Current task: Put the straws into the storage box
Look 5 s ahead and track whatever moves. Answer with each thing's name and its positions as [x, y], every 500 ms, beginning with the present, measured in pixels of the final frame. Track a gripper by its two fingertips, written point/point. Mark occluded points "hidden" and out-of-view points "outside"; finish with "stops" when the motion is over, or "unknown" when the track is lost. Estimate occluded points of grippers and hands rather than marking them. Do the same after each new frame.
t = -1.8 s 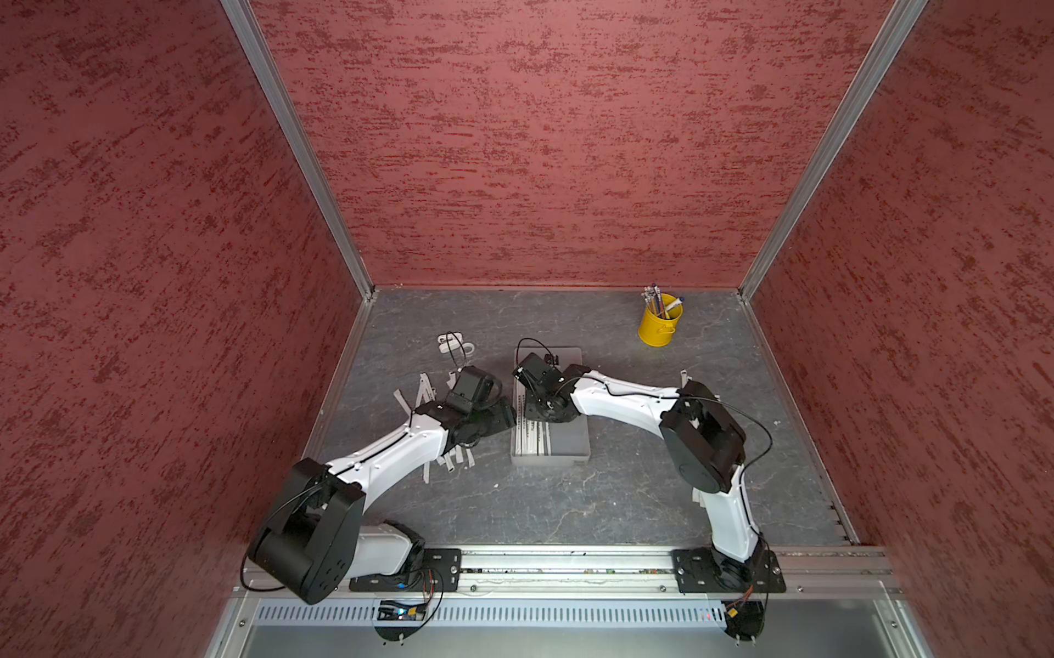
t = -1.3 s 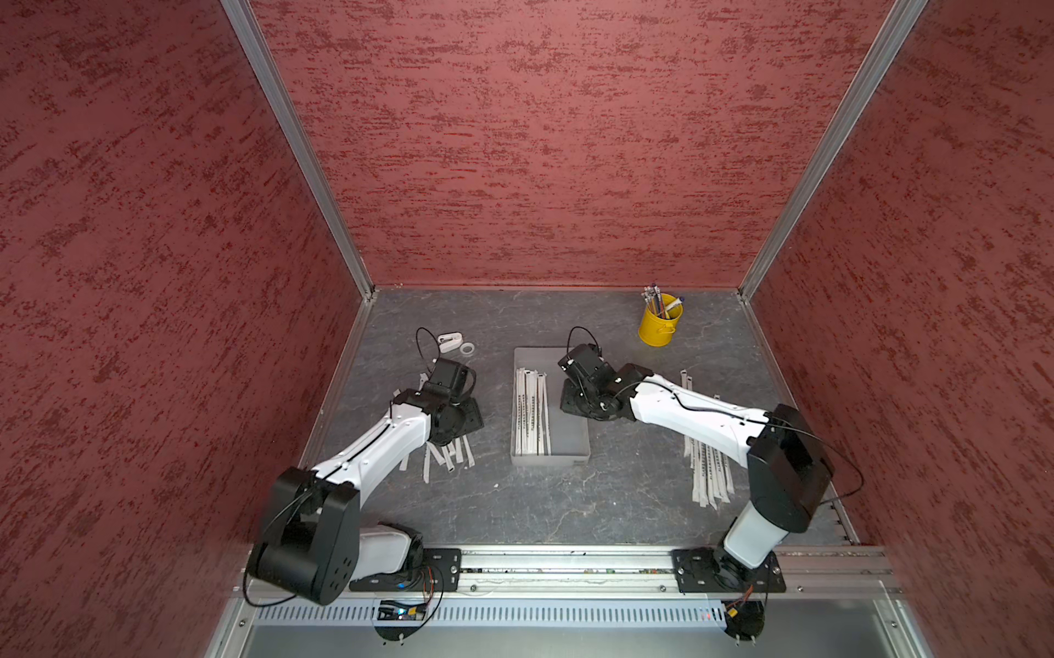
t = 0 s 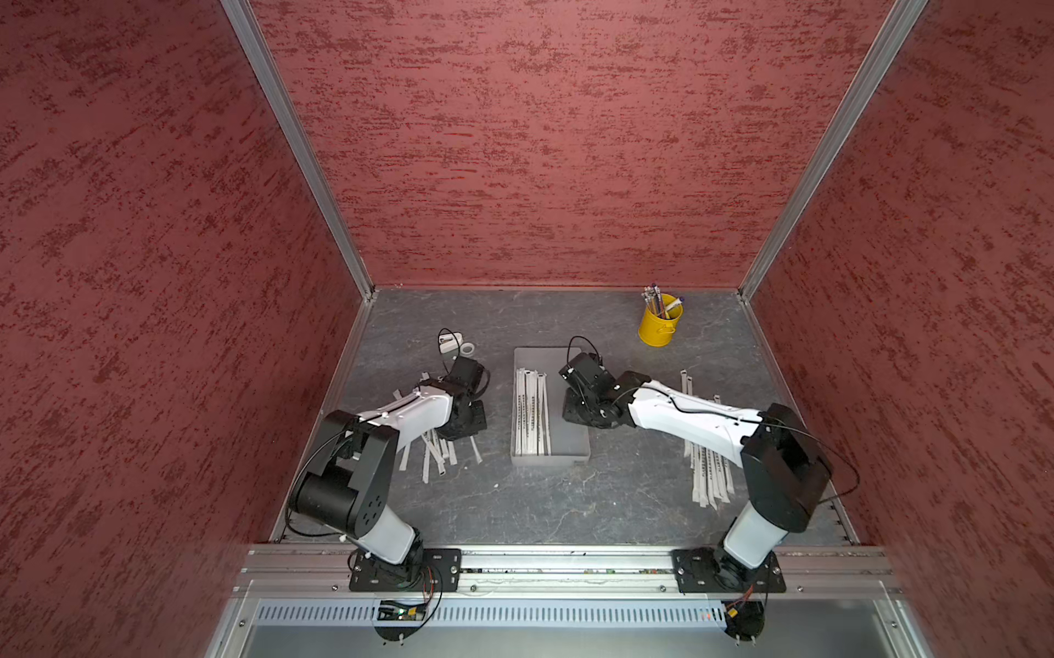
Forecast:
white wrapped straw: [468, 418] [500, 384] [545, 409] stops
white wrapped straw: [687, 413] [687, 413] [687, 413] [687, 413] [687, 413] [687, 413] [687, 413] [672, 413] [607, 406] [569, 405] [554, 409]
robot's left gripper: [468, 430]/[473, 429] [497, 397]/[498, 397] [551, 421]/[552, 421] [552, 424]/[555, 423] [548, 427]/[557, 425] [510, 386]/[540, 385] [478, 399]/[511, 393] [480, 398]/[513, 392] [473, 404]/[504, 395] [481, 408]/[511, 397] [489, 414]/[519, 404]
robot's right gripper: [572, 411]/[577, 412] [584, 405]/[589, 406] [603, 400]/[607, 402] [603, 403]/[608, 405] [608, 402]/[613, 404] [677, 409]/[684, 413] [681, 403]/[689, 405] [679, 403]/[680, 403] [610, 404]/[610, 404] [558, 388]/[558, 388] [555, 398]/[555, 398]

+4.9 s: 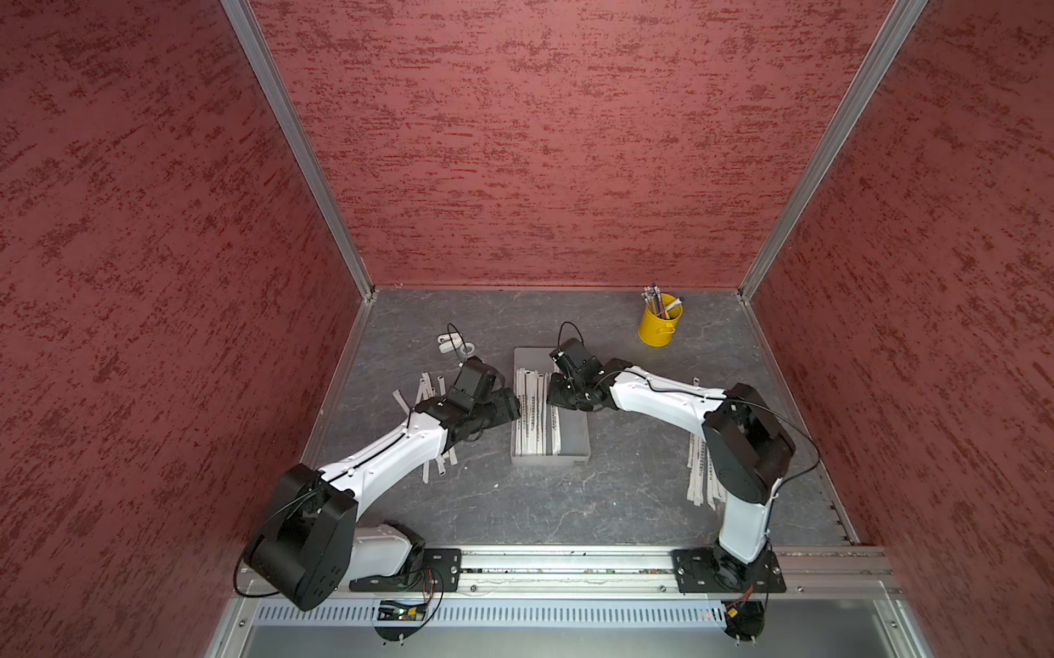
white wrapped straw: [693, 419] [693, 419] [693, 419] [693, 419] [693, 419] [663, 418] [657, 418] [657, 416] [601, 379] [563, 406] [562, 411]
white wrapped straw: [697, 451] [697, 451] [697, 451] [697, 451] [697, 451] [674, 448] [661, 449] [640, 451] stops
robot's left gripper: [488, 413]/[518, 403] [489, 416]/[519, 406] [489, 416]/[519, 406] [497, 391]/[532, 389] [543, 408]/[577, 414] [539, 403]/[573, 409] [531, 403]/[566, 408] [515, 403]/[550, 405] [481, 399]/[514, 392] [488, 409]/[521, 401] [491, 409]/[523, 401]
robot's right gripper: [555, 397]/[556, 397] [548, 406]/[549, 406] [550, 407]/[555, 408] [645, 394]/[653, 397] [693, 418]/[702, 423] [661, 415]/[669, 418] [655, 417]/[666, 420] [655, 417]/[657, 418] [596, 383]/[597, 383] [563, 406]/[563, 406] [561, 411]/[563, 411]

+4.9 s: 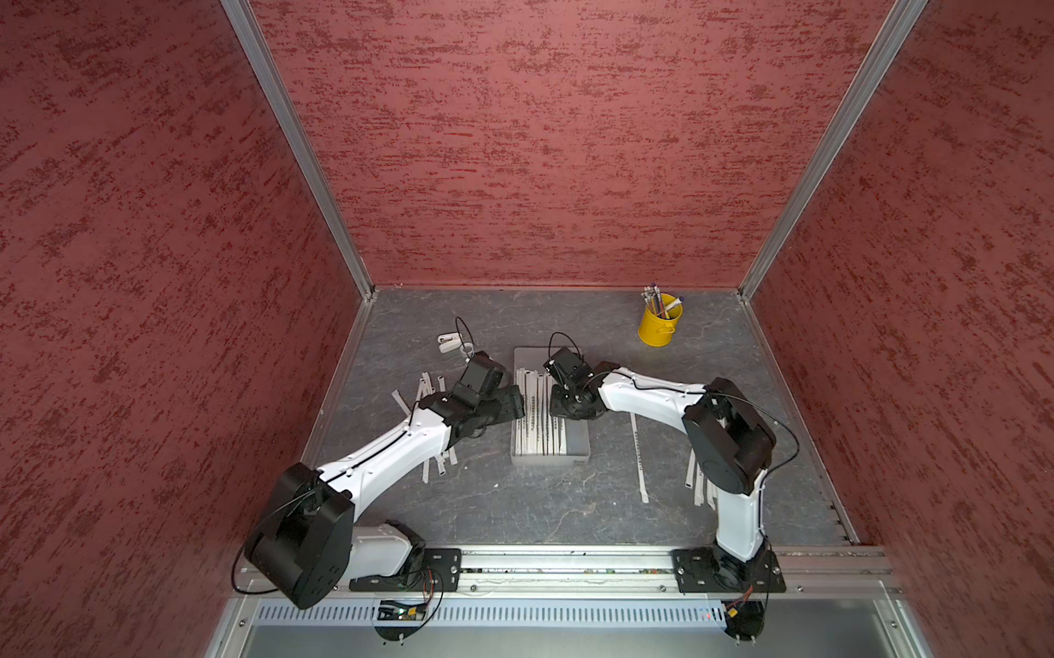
white wrapped straw: [639, 451] [639, 451] [639, 451] [639, 451] [629, 432] [590, 417] [564, 409] stops
robot's left gripper: [491, 409]/[523, 401] [491, 409]/[523, 402] [508, 396]/[545, 395] [548, 417]/[585, 424] [537, 408]/[575, 414] [466, 395]/[508, 390] [468, 401]/[509, 395] [474, 399]/[513, 392] [458, 407]/[490, 397] [447, 424]/[463, 417] [441, 423]/[457, 418]
robot's right gripper: [562, 410]/[563, 410] [560, 411]/[564, 411] [599, 406]/[609, 408] [637, 451]/[646, 453] [633, 442]/[634, 442] [563, 393]/[564, 393] [565, 406]/[567, 406] [566, 407]/[570, 407] [562, 402]/[569, 402] [573, 410]/[580, 410] [577, 413]/[584, 414]

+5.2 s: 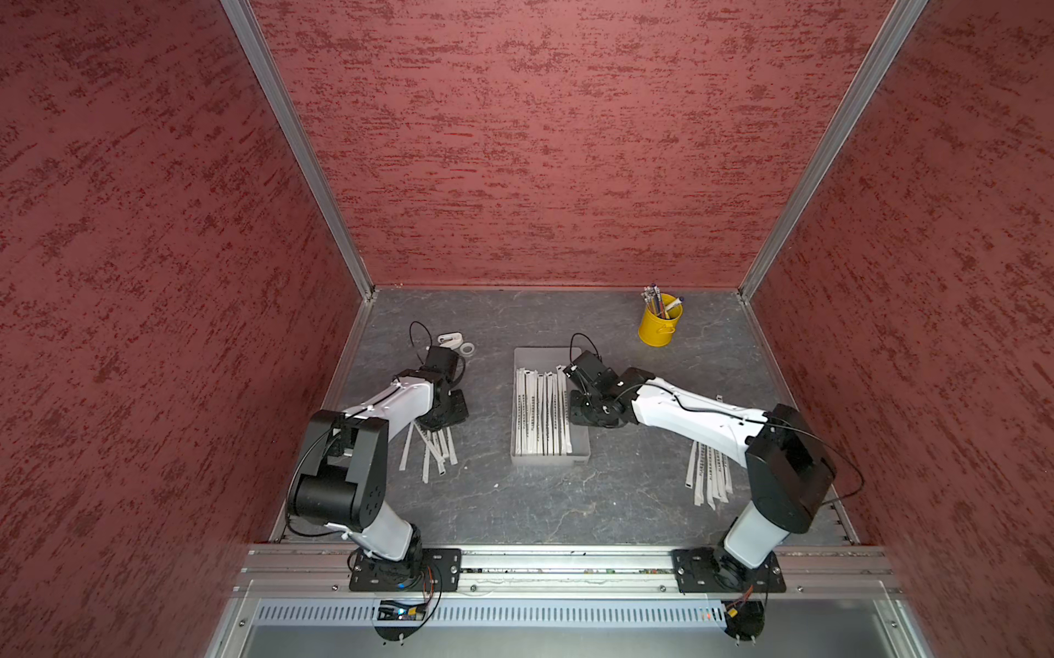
white wrapped straw: [448, 421] [471, 397] [525, 383] [572, 410] stops
white wrapped straw: [695, 441] [695, 441] [695, 441] [695, 441] [695, 441] [695, 441] [695, 441] [688, 436] [655, 413] [601, 385] [567, 407]
robot's left gripper: [444, 423]/[458, 418] [463, 414]/[465, 414] [555, 376]/[557, 376] [576, 410]/[577, 410] [572, 415]/[576, 414] [554, 390]/[572, 390] [475, 395]/[516, 393] [488, 396]/[527, 393] [483, 398]/[522, 394] [472, 406]/[509, 398] [493, 414]/[528, 405]
robot's right gripper: [577, 413]/[584, 414] [584, 406]/[591, 407] [615, 396]/[622, 398] [627, 403]/[633, 406] [626, 403]/[632, 406] [652, 405]/[660, 408] [689, 442]/[698, 446] [689, 449]/[696, 452] [646, 429]/[646, 429] [589, 390]/[590, 391] [569, 403]/[569, 403]

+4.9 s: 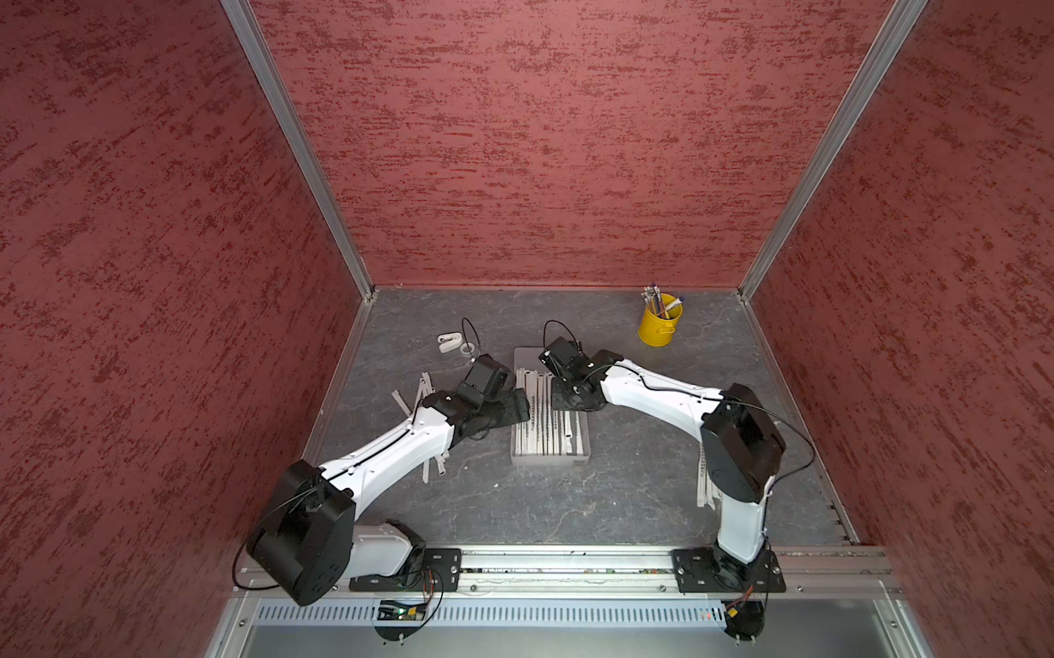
white wrapped straw: [702, 456] [702, 456] [702, 456] [702, 456] [697, 454] [671, 445] [647, 428] [611, 414] [572, 407] stops
robot's left gripper: [492, 414]/[528, 406] [495, 414]/[530, 405] [495, 414]/[529, 405] [519, 399]/[558, 401] [565, 423]/[603, 434] [559, 417]/[597, 425] [518, 407]/[555, 408] [485, 405]/[522, 398] stops
robot's right gripper: [568, 400]/[568, 400] [573, 412]/[575, 412] [573, 413]/[579, 413] [646, 413]/[656, 417] [691, 447]/[704, 455] [661, 439]/[664, 440] [655, 435]/[658, 436] [581, 376]/[582, 376] [573, 399]/[574, 399] [577, 401]/[579, 401] [576, 397]/[583, 396]

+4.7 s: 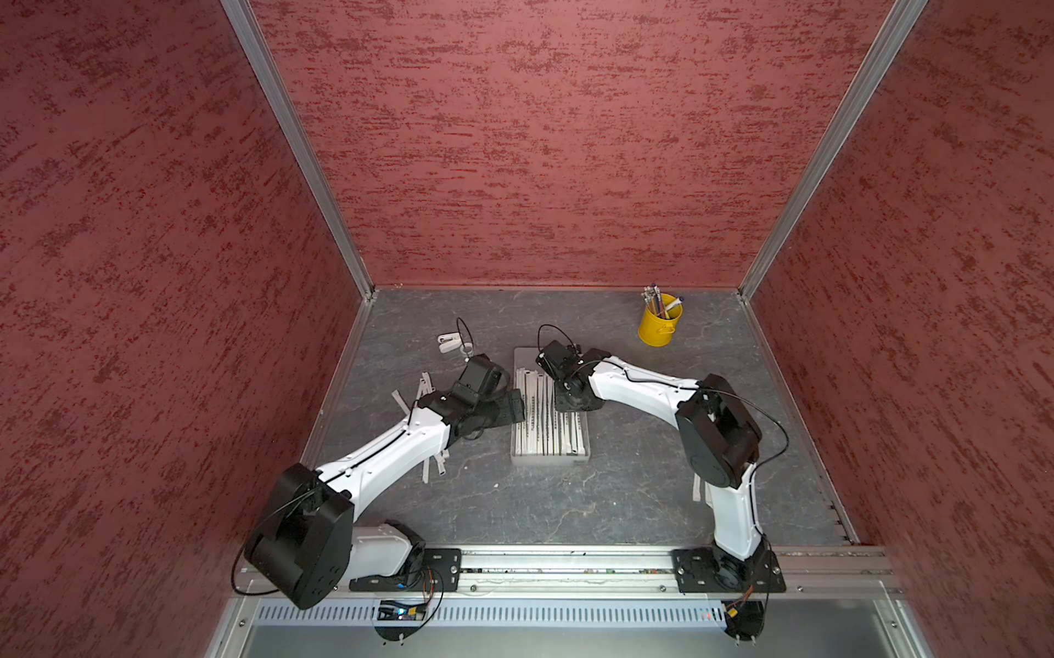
white wrapped straw: [700, 451] [700, 451] [700, 451] [683, 443] [635, 421] [575, 395] [561, 401] [562, 411] stops
white wrapped straw: [708, 456] [708, 456] [708, 456] [701, 456] [692, 455] [687, 454] [687, 454] [687, 454] [687, 454] [682, 453] [656, 448]
white wrapped straw: hidden [711, 441] [711, 441] [704, 441] [691, 438] stops
robot's left gripper: [487, 414]/[523, 406] [489, 405]/[525, 400] [551, 417]/[588, 425] [552, 417]/[589, 425] [493, 400]/[527, 397] [490, 406]/[519, 398] [493, 420]/[525, 415] [491, 419]/[528, 414] [549, 400]/[587, 404] [582, 423]/[619, 433] [577, 420]/[614, 429]
robot's right gripper: [575, 401]/[580, 401] [610, 395]/[617, 396] [694, 446]/[707, 453] [689, 445]/[694, 447] [642, 428]/[642, 428] [568, 388]/[569, 388] [570, 408]/[570, 408] [572, 403]/[580, 404] [675, 435]/[685, 438] [673, 440]/[682, 443] [668, 438]/[671, 439]

